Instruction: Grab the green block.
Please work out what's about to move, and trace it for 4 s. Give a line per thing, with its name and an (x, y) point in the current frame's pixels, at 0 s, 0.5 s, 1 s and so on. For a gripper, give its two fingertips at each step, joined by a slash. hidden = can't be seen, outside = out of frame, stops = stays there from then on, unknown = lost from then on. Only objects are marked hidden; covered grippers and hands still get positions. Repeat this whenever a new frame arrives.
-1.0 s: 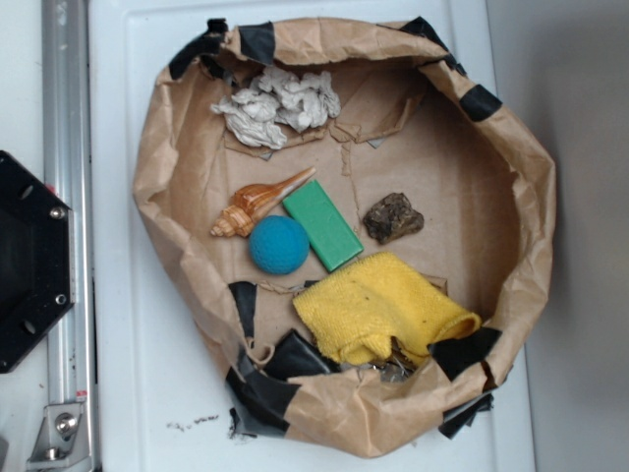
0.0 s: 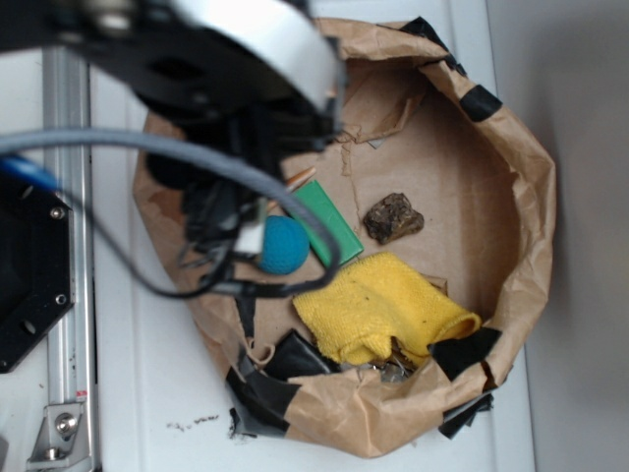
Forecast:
green block: (322, 224) hidden hidden hidden (313, 223) (313, 223) hidden hidden (314, 212)
blue ball: (278, 245) (278, 245) (273, 252) hidden hidden (257, 226) (255, 229) stops
orange spiral seashell: (258, 204) hidden hidden hidden hidden (247, 184) hidden hidden (247, 184)
black robot gripper: (241, 162)/(295, 123) (294, 224)/(349, 179) (305, 246)/(362, 204) (271, 208)/(331, 165) (271, 193)/(336, 149) (286, 210)/(347, 172) (287, 236)/(345, 201) (296, 234)/(343, 203) (316, 192)/(356, 164)

